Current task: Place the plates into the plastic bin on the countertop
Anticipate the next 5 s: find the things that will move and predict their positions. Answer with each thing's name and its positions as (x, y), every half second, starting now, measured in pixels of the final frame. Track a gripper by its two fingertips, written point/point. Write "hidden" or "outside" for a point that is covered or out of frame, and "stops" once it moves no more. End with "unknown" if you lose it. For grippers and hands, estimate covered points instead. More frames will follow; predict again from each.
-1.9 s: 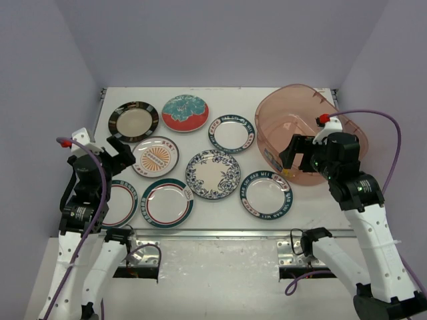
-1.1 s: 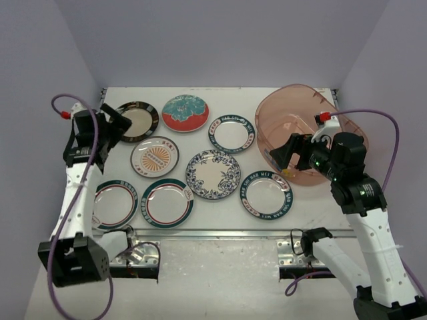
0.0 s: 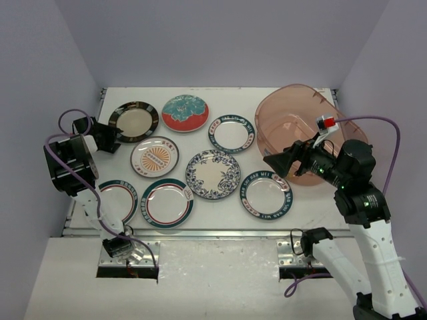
cream plate with dark striped rim: (133, 122) (133, 117) (122, 97) (208, 112) (225, 136) (251, 130) (310, 126) (295, 134) (289, 132) (287, 135) (287, 135)
robot's left gripper: (119, 142)/(121, 132) (119, 127)/(119, 127) (109, 109)/(109, 109) (183, 117)/(183, 117) (195, 129)/(195, 129) (173, 115)/(184, 105) (157, 150)/(175, 145) (161, 160)/(178, 157) (159, 152)/(177, 145) (150, 134)/(167, 122) (155, 123)/(168, 114)
robot's right gripper: (265, 157)/(282, 149) (264, 156)/(281, 149) (262, 149)/(278, 144) (248, 115)/(263, 115) (247, 128)/(250, 129) (286, 126)/(286, 126) (321, 139)/(321, 139) (308, 139)/(308, 140) (298, 123)/(308, 142) (291, 117)/(306, 135) (264, 132)/(279, 133)

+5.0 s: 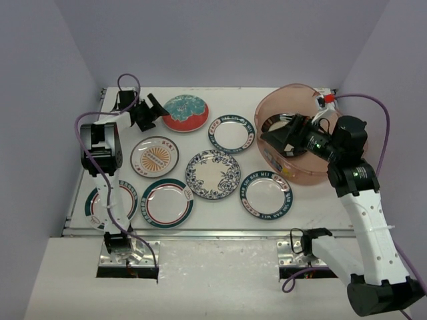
red plate with teal flower: (185, 113) (183, 107) (182, 101) (198, 101) (242, 137) (280, 127) (305, 131) (294, 131) (290, 132) (287, 133) (287, 133)
robot's left gripper: (155, 123)/(168, 113) (170, 117)/(173, 114) (170, 119)/(170, 118) (176, 103)/(177, 102) (201, 136)/(201, 135) (183, 122)/(195, 118) (166, 145)/(183, 143) (168, 152)/(185, 150) (169, 155)/(186, 153) (171, 159)/(188, 156) (175, 152)/(194, 150)
robot's right gripper: (263, 135)/(277, 135) (258, 153)/(268, 147) (257, 151)/(265, 145) (249, 115)/(259, 119) (248, 125)/(252, 127) (276, 135)/(276, 135) (316, 142)/(316, 142) (305, 139)/(305, 139) (299, 130)/(306, 146) (293, 133)/(305, 149) (284, 105)/(303, 117)

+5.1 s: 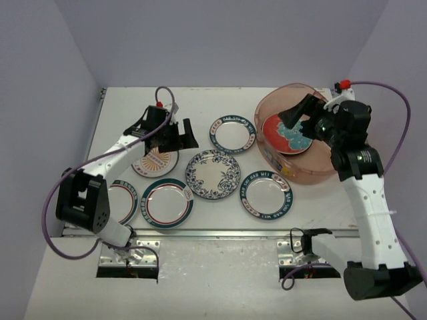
blue floral plate: (213, 175) (213, 175) (219, 177) (219, 177) (217, 169) (222, 166) (237, 155) (270, 129) (295, 130) (292, 131) (289, 132)
robot's left gripper: (178, 148)/(197, 146) (192, 155)/(205, 156) (201, 165)/(202, 165) (197, 169)/(199, 169) (195, 161)/(195, 161) (195, 155)/(196, 155) (198, 150)/(199, 150) (154, 113)/(172, 107) (155, 153)/(175, 149) (159, 159)/(178, 157) (171, 168)/(190, 167)
robot's right gripper: (280, 114)/(299, 122) (260, 166)/(272, 161) (259, 171)/(269, 163) (258, 170)/(267, 163) (255, 164)/(263, 162) (253, 156)/(263, 158) (250, 160)/(250, 160) (292, 138)/(292, 138) (313, 142)/(313, 142) (305, 132)/(308, 142) (295, 127)/(305, 146)

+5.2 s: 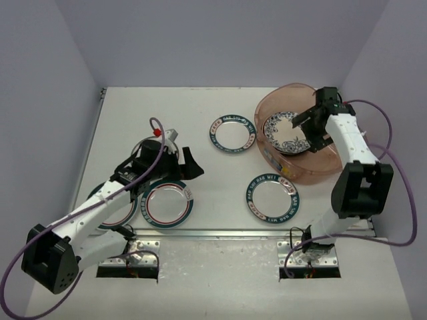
plate with lettered green rim: (273, 198) (273, 198) (274, 200) (259, 186) (234, 166) (249, 149) (282, 127) (299, 128) (289, 132) stops
robot's left gripper: (185, 171)/(203, 172) (231, 181)/(247, 183) (256, 188)/(259, 188) (240, 193)/(240, 193) (206, 158)/(206, 158) (194, 149)/(208, 148) (161, 149)/(181, 146) (175, 159)/(194, 159) (190, 156)/(208, 153) (206, 144)/(224, 139) (214, 138)/(220, 135)
robot's right gripper: (295, 128)/(307, 148) (282, 131)/(300, 139) (276, 149)/(293, 149) (275, 150)/(291, 151) (255, 157)/(264, 156) (259, 155)/(259, 155) (313, 129)/(313, 129) (309, 129)/(312, 141) (296, 133)/(306, 153) (293, 121)/(309, 134) (271, 146)/(284, 151)

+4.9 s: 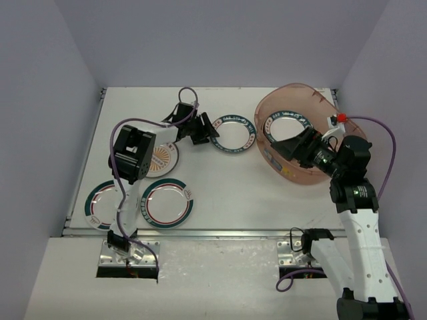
plate with lettered green rim: (233, 134) (231, 132) (224, 135) (247, 157) (270, 140) (296, 124) (292, 130) stops
plate with green and red rings: (167, 203) (167, 203) (167, 203) (167, 203) (167, 203) (167, 203) (167, 203) (167, 203) (167, 203) (167, 203) (175, 204)
robot's left gripper: (211, 140)/(219, 136) (213, 138)/(213, 138) (208, 139)/(208, 139) (222, 153)/(222, 153) (176, 136)/(195, 136) (155, 154)/(178, 157) (155, 159)/(177, 164) (142, 158)/(166, 158) (114, 159)/(139, 151) (118, 159)/(143, 153) (118, 159)/(143, 154)
robot's right gripper: (273, 144)/(286, 149) (268, 149)/(279, 152) (261, 141)/(272, 144) (263, 148)/(263, 148) (298, 135)/(298, 135) (312, 134)/(312, 134) (304, 114)/(310, 135) (282, 110)/(298, 125) (203, 169)/(218, 165) (184, 198)/(196, 196) (192, 196)/(192, 196)

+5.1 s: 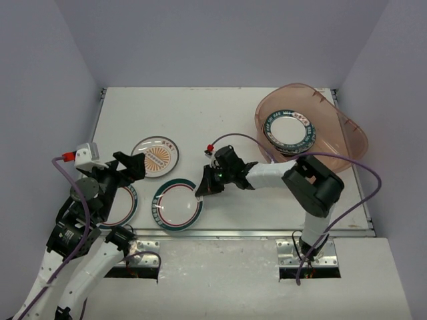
plate with green and red rings: (177, 205) (237, 132) (297, 124) (290, 129) stops
orange sunburst plate: (155, 157) (155, 157) (155, 157) (155, 157) (155, 157) (155, 157) (155, 157) (157, 154) (180, 127) (270, 93) (298, 122)
robot's left gripper: (118, 159)/(143, 154) (118, 159)/(143, 154) (120, 158)/(144, 154) (121, 158)/(146, 154) (115, 160)/(139, 153) (106, 164)/(130, 154) stops
robot's right gripper: (196, 194)/(196, 194) (297, 120)/(297, 120) (309, 136)/(309, 136) (300, 115)/(309, 136) (231, 108)/(250, 111) (176, 159)/(193, 158) (169, 155)/(181, 157) (177, 157)/(177, 157) (199, 120)/(199, 120) (311, 117)/(311, 117) (308, 121)/(314, 138)

